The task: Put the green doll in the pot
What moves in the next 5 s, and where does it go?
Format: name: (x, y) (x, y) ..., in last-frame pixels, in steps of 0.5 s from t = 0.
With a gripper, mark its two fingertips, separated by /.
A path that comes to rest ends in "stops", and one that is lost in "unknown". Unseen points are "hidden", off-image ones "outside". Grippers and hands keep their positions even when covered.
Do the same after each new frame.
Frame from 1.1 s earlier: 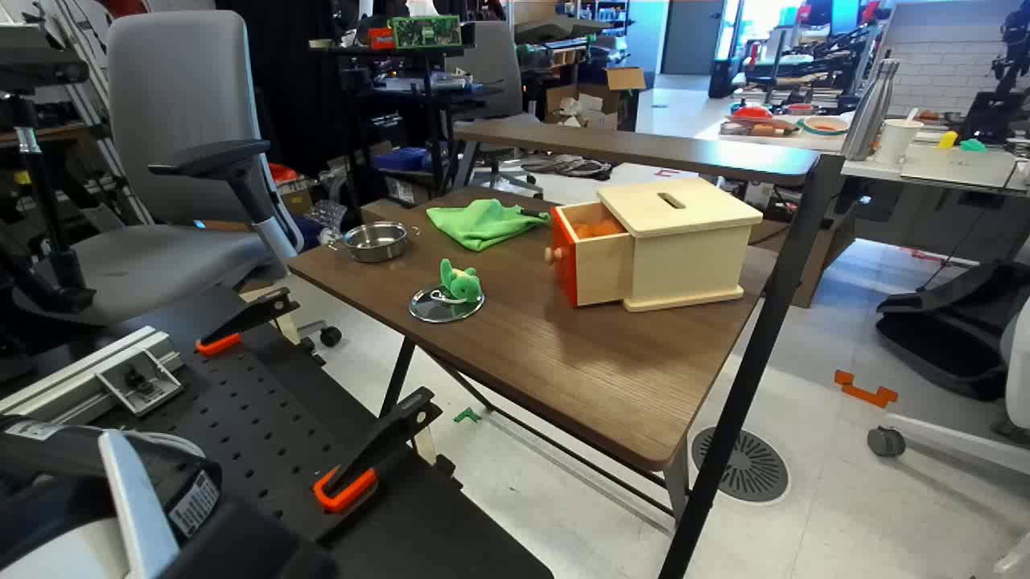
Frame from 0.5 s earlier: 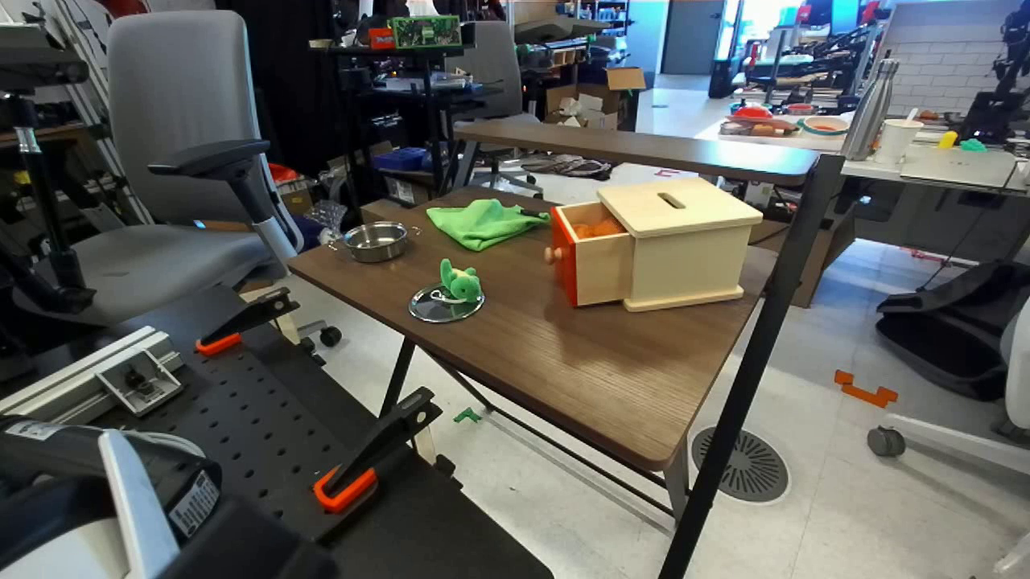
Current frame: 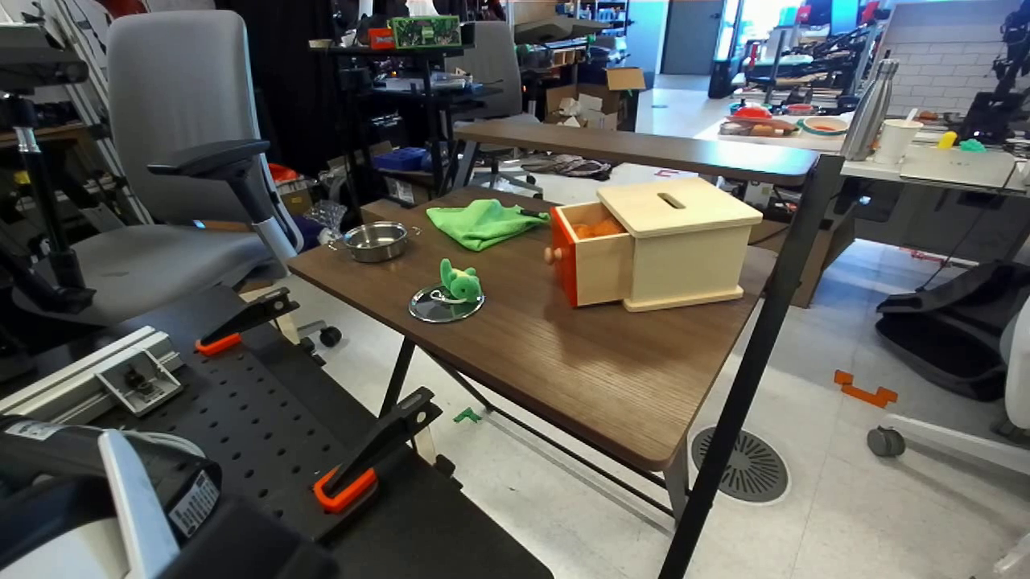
green plush doll: (460, 283) (460, 283) (460, 283) (460, 283) (461, 283) (463, 285) (472, 278) (462, 241) (427, 220) (391, 201) (360, 187)
gripper: outside (391, 116)/(317, 123) (438, 196)/(376, 194) (460, 243)/(403, 238) (460, 267)/(421, 263) (452, 264)/(446, 264) (461, 257)/(460, 257) (453, 222)/(451, 222) (398, 172)/(397, 172) (345, 169)/(344, 169) (345, 167)/(344, 168)

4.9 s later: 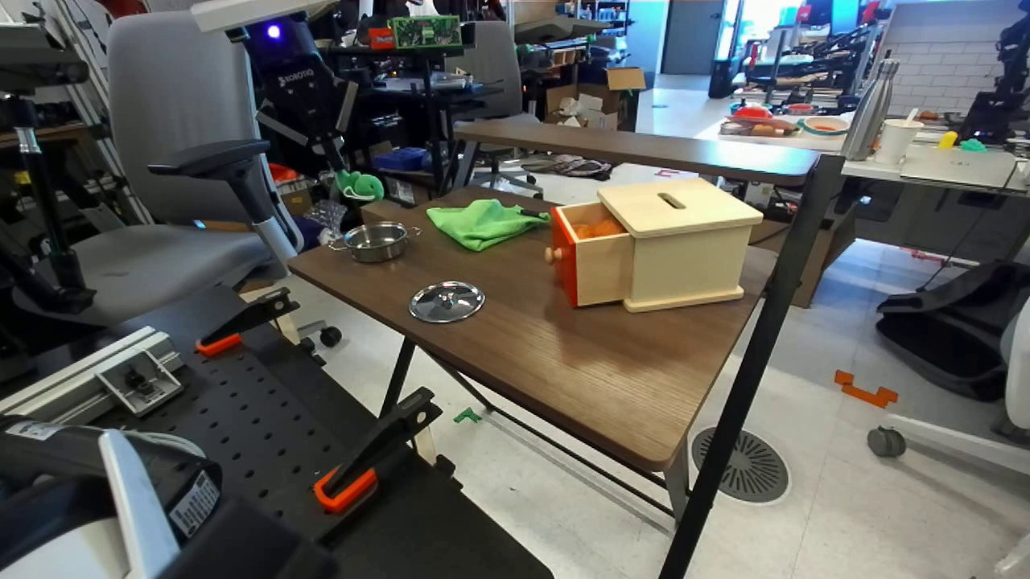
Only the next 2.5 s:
green plush doll: (359, 185) (370, 200) (375, 212) (374, 225) (371, 238) (370, 243)
gripper: (342, 167)/(341, 168) (360, 182)/(358, 183) (362, 195)/(361, 196) (363, 206)/(362, 206) (373, 210)/(360, 213) (387, 202)/(344, 212)

